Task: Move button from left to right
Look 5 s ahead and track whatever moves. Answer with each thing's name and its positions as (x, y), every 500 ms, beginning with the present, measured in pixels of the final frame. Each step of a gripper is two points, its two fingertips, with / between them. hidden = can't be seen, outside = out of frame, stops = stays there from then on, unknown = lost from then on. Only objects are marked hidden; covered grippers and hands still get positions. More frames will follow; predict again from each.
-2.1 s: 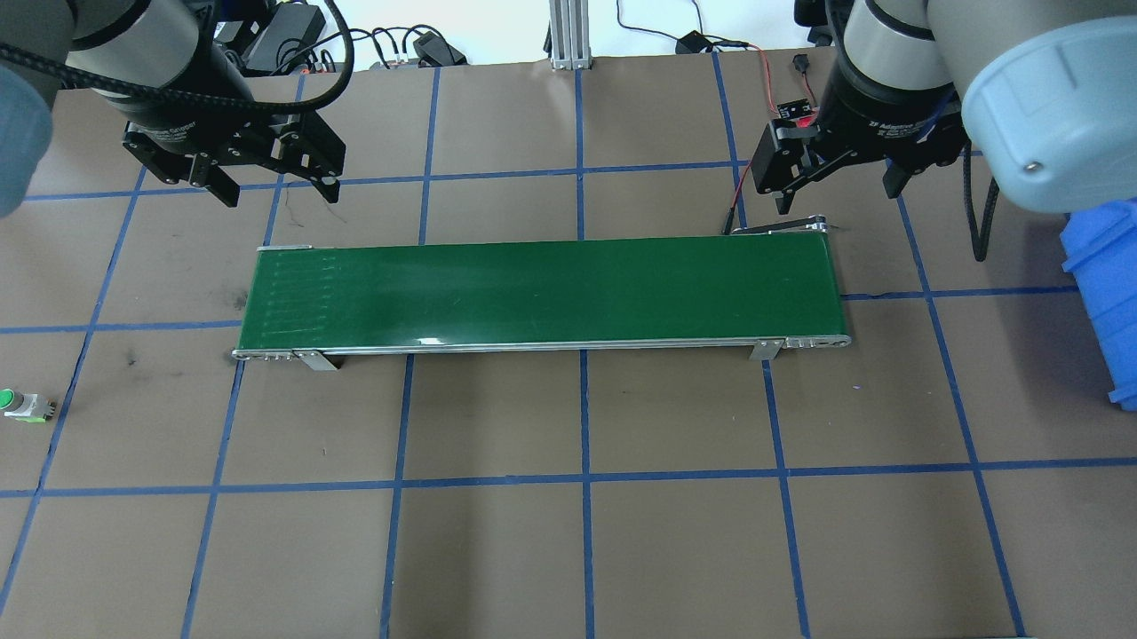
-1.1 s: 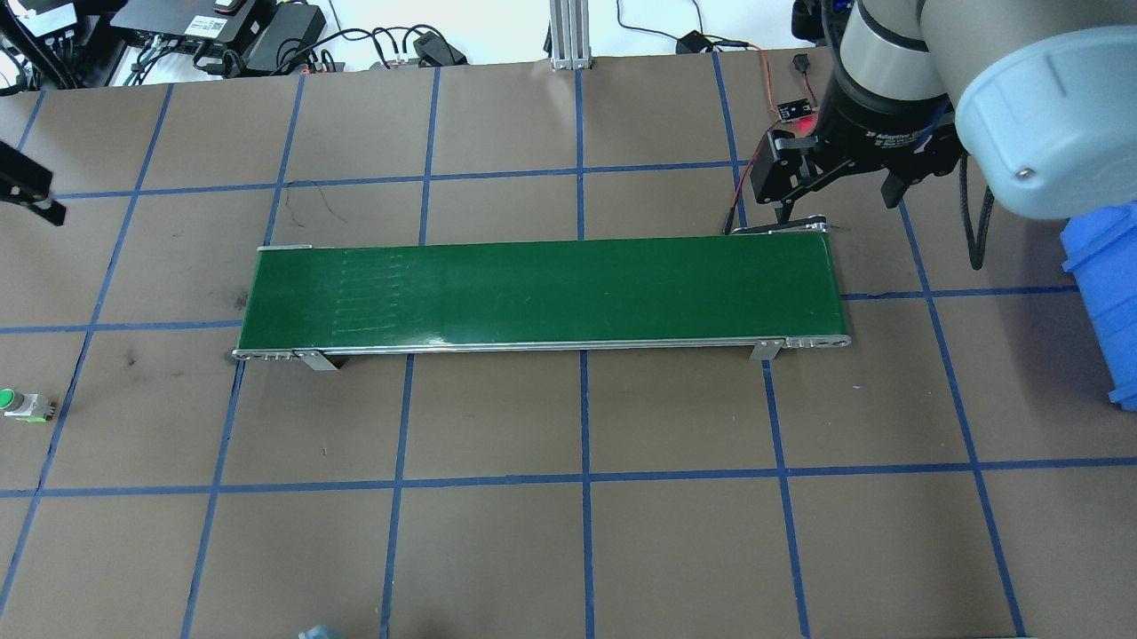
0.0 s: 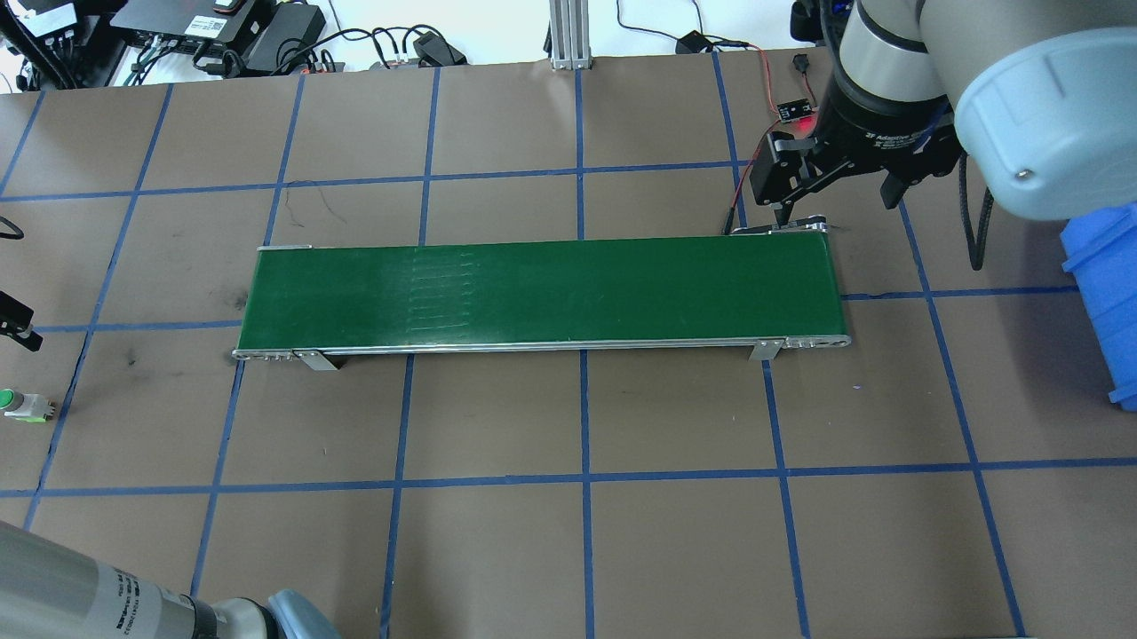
green push button: (25, 406) (25, 406) (25, 406) (22, 406) (12, 398) (25, 355) (118, 272) (220, 247) (248, 258) (258, 268) (274, 278)
robot's left gripper: outside/(35, 343) outside/(42, 379) outside/(47, 401) (24, 410)/(25, 410) (18, 407)/(18, 407) outside (144, 265)/(144, 265) (240, 253)/(240, 253) (254, 263)/(268, 262) (251, 270)/(282, 268) (236, 277)/(297, 270)

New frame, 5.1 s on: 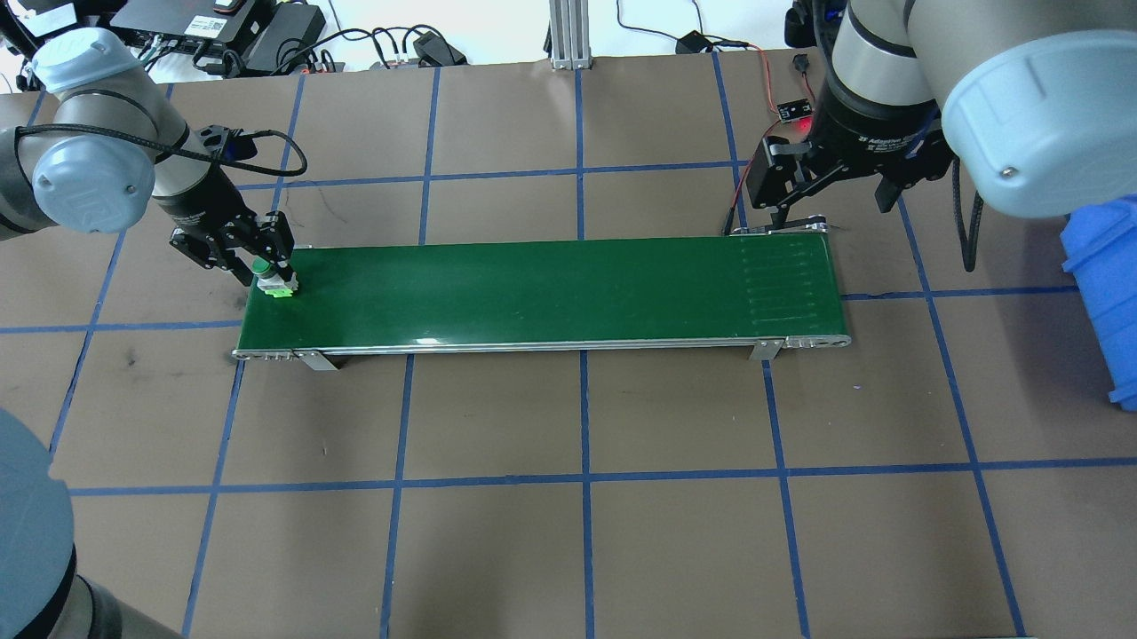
green push button: (275, 279) (312, 277) (351, 277) (386, 276) (421, 275) (457, 274) (494, 273) (530, 272) (563, 271) (598, 270) (635, 268)
robot's left gripper: (236, 277)/(298, 270) (235, 259)/(306, 251) (253, 263)/(333, 259) (252, 287)/(335, 285) (254, 297)/(336, 295) stops
robot's right gripper: (779, 220)/(877, 205) (778, 220)/(877, 205) (778, 220)/(877, 206) (778, 220)/(877, 205) (778, 220)/(876, 206) (778, 220)/(876, 206) (779, 220)/(877, 206) (772, 204)/(868, 190) (743, 201)/(830, 187) (730, 208)/(811, 196) (720, 200)/(801, 196)

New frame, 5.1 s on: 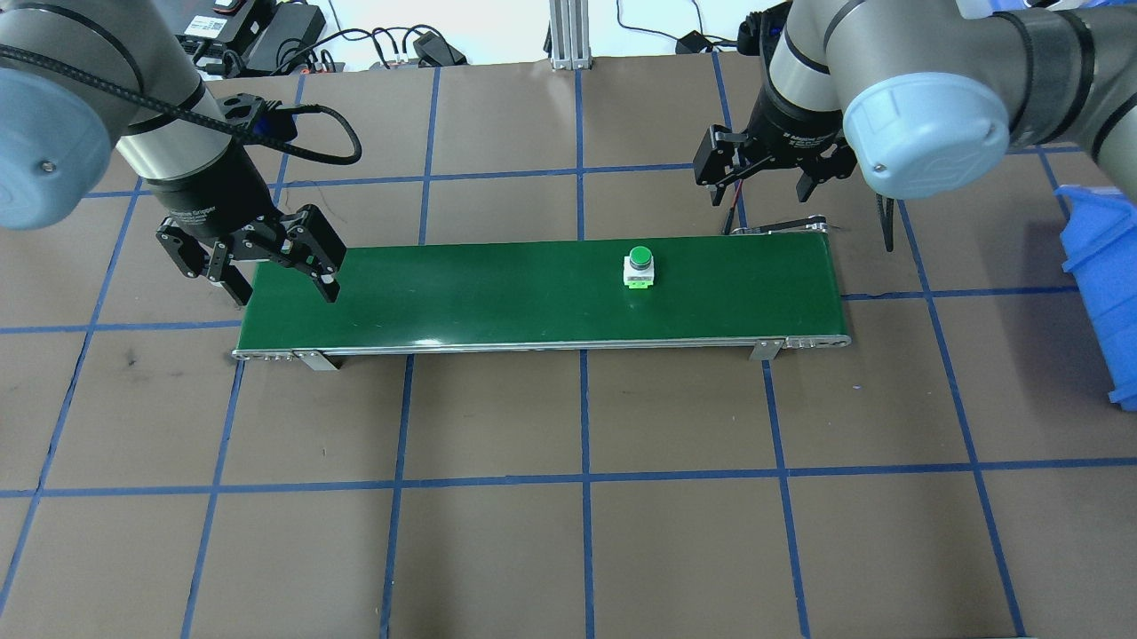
green push button: (640, 268) (674, 268) (711, 267) (760, 264) (817, 244) hidden hidden hidden hidden hidden hidden
robot's left gripper: (250, 299)/(331, 296) (250, 296)/(331, 294) (250, 296)/(331, 293) (249, 294)/(330, 293) (249, 293)/(330, 292) (249, 292)/(330, 291) (249, 293)/(330, 292) (250, 294)/(330, 293) (249, 294)/(330, 293) (249, 293)/(330, 291) (218, 290)/(303, 294)
robot's right gripper: (718, 198)/(799, 196) (686, 201)/(759, 203) (689, 239)/(747, 238) (760, 266)/(767, 265) (807, 255)/(807, 255) (964, 190)/(964, 190) outside outside outside outside outside

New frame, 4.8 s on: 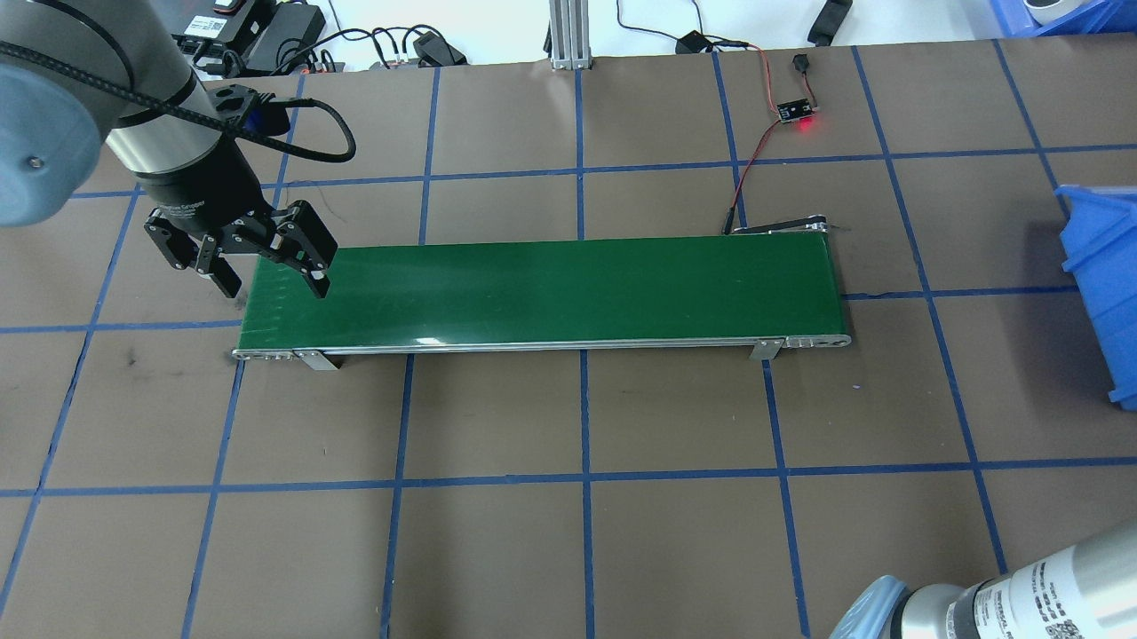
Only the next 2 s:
robot's left gripper: (239, 292)/(322, 292) (211, 279)/(298, 283) (229, 242)/(315, 242) stops
robot's right gripper: outside outside (1046, 172)/outside (838, 181)/(944, 171) (771, 197)/(876, 190)

